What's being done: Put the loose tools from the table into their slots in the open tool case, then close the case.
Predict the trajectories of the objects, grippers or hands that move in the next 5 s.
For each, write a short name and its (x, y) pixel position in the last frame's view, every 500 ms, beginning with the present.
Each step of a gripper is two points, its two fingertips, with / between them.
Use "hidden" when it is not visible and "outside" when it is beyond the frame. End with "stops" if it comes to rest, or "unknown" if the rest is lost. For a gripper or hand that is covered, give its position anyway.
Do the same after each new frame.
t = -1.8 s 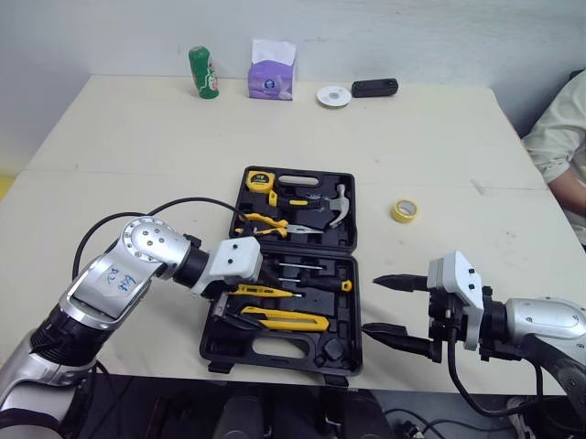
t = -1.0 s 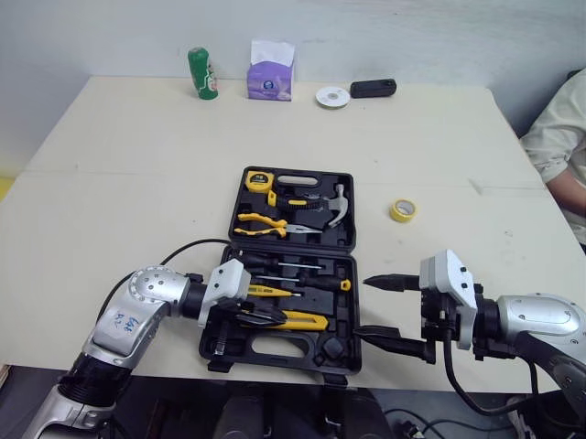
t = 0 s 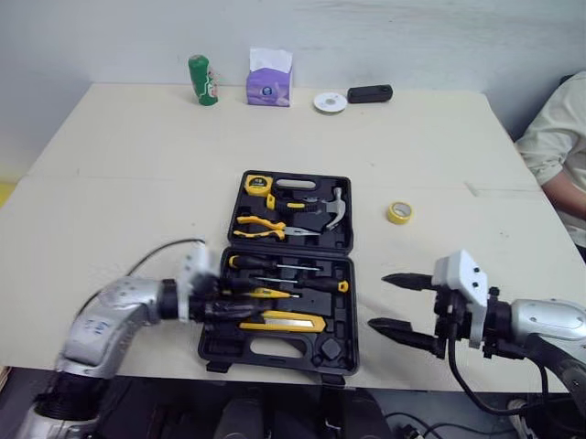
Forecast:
yellow tape roll: (398, 213) (396, 212) (393, 210) (393, 209) (394, 208) (390, 208) (386, 207) (372, 223) (339, 300) (329, 342) (328, 347)
left gripper: (265, 284)/(263, 310) (175, 257)/(193, 276) (86, 230)/(124, 242) (204, 196)/(222, 237) (255, 185)/(264, 241) (259, 186)/(269, 241) (263, 190)/(272, 245) (268, 227)/(271, 284) (273, 295)/(263, 357) (275, 317)/(261, 380) (281, 310)/(267, 372)
right gripper: (381, 278)/(367, 322) (481, 268)/(454, 302) (580, 258)/(541, 283) (474, 212)/(457, 247) (407, 194)/(405, 229) (388, 199)/(389, 224) (384, 204)/(386, 219) (374, 225)/(374, 234) (345, 302)/(344, 316) (335, 344)/(333, 358) (326, 347)/(348, 389)

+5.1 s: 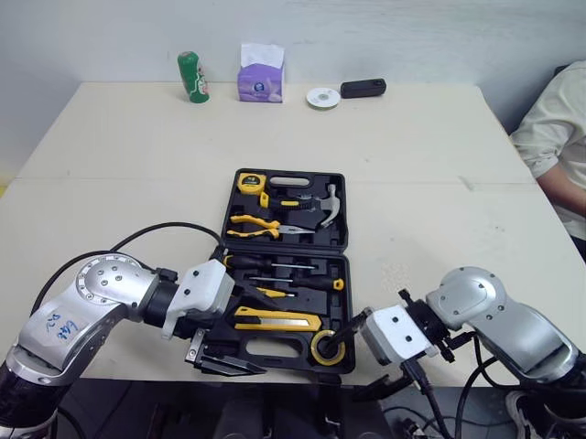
black plastic tool case: (280, 273) (280, 273) (280, 273) (282, 273) (283, 273) (283, 271) (280, 271) (283, 270) (288, 267) stops
yellow tape roll: (328, 348) (328, 348) (328, 348) (330, 348) (331, 346) (332, 345) (331, 345) (333, 342) (337, 339) stops
yellow utility knife: (276, 320) (276, 320) (276, 320) (277, 320) (278, 319) (279, 319) (277, 319) (279, 317) (283, 313) stops
left gripper: (282, 309)/(267, 370) (284, 311)/(270, 374) (286, 309)/(271, 371) (285, 302)/(274, 364) (282, 281)/(270, 337) (195, 242)/(211, 275) (215, 241)/(221, 250) (226, 240)/(228, 243) (230, 238)/(233, 242) (231, 237)/(233, 241) (206, 240)/(208, 244)
right gripper: (323, 347)/(351, 395) (317, 346)/(320, 364) (312, 346)/(312, 352) (314, 346)/(314, 352) (316, 342)/(316, 349) (372, 258)/(371, 264) (357, 251)/(355, 256) (352, 249)/(350, 255) (352, 248)/(351, 254) (356, 246)/(355, 253) (384, 250)/(381, 255)

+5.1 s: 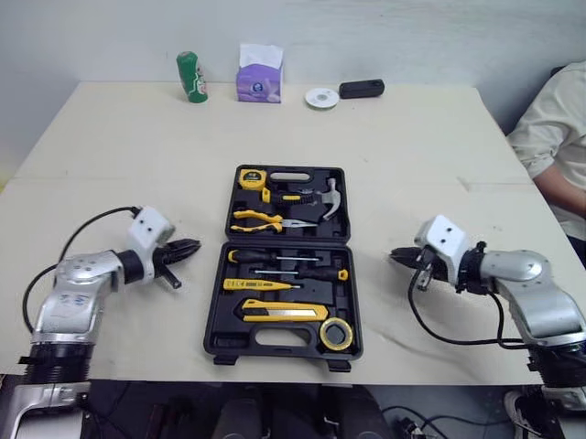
black plastic tool case: (287, 263) (287, 264) (287, 264) (287, 262) (286, 261) (293, 248) (299, 236) (291, 272) (298, 278) (300, 277) (302, 275)
yellow tape roll: (336, 335) (337, 336) (338, 336) (335, 335) (331, 333) (338, 320) (346, 307) hidden hidden hidden hidden
yellow utility knife: (282, 311) (282, 311) (283, 312) (281, 309) (278, 307) (286, 297) (293, 287) hidden hidden hidden hidden
left gripper: (200, 241)/(201, 245) (198, 202)/(224, 210) (234, 213)/(235, 219) (239, 212)/(239, 218) (239, 210)/(240, 216) (236, 205)/(238, 211) (233, 199)/(235, 205) (187, 222)/(214, 248) (154, 238)/(175, 258) (184, 225)/(190, 233) (228, 206)/(229, 210)
right gripper: (391, 251)/(388, 256) (391, 198)/(366, 220) (347, 217)/(346, 222) (346, 218)/(346, 223) (344, 215)/(344, 220) (355, 207)/(353, 213) (365, 199)/(362, 206) (380, 226)/(368, 253) (400, 290)/(394, 312) (386, 345)/(385, 355) (365, 342)/(365, 349)

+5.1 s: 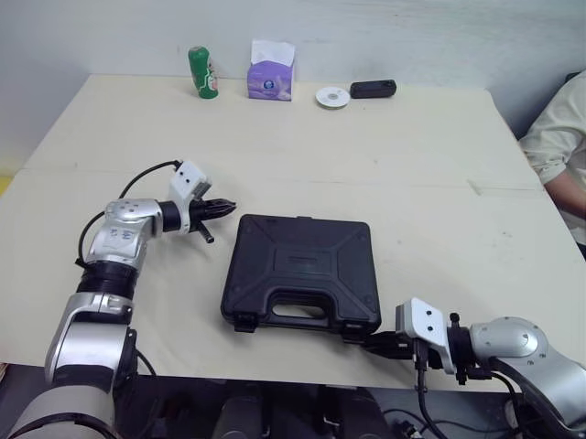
black plastic tool case: (302, 274) (299, 273) (302, 298) (312, 305) (309, 304) (297, 298) (300, 294) (306, 293) stops
left gripper: (235, 202)/(236, 207) (249, 213)/(249, 219) (244, 239)/(244, 244) (238, 239)/(237, 243) (258, 232)/(257, 237) (246, 262)/(244, 268) (241, 272)/(240, 277) (296, 230)/(295, 235) (336, 230)/(334, 235) (368, 244)/(365, 249) (365, 246)/(362, 250)
right gripper: (362, 339)/(362, 346) (367, 329)/(366, 335) (375, 290)/(375, 296) (401, 323)/(401, 329) (382, 349)/(382, 356) (365, 303)/(364, 310) (366, 287)/(365, 293) (389, 271)/(388, 277) (391, 268)/(390, 273) (385, 267)/(385, 273) (379, 264)/(379, 269)

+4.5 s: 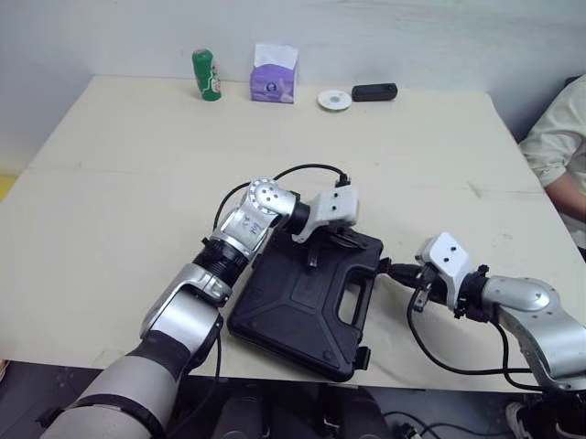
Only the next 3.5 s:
left gripper: (368, 244)/(365, 249) (365, 246)/(362, 250) (363, 247)/(360, 252) (356, 260)/(353, 265) (339, 320)/(334, 327) (343, 342)/(338, 349) (327, 320)/(323, 334) (310, 297)/(307, 318)
right gripper: (385, 267)/(385, 273) (379, 264)/(379, 269) (379, 264)/(378, 269) (387, 281)/(386, 287) (389, 336)/(389, 342) (378, 355)/(377, 363) (389, 335)/(387, 350) (399, 315)/(396, 337)

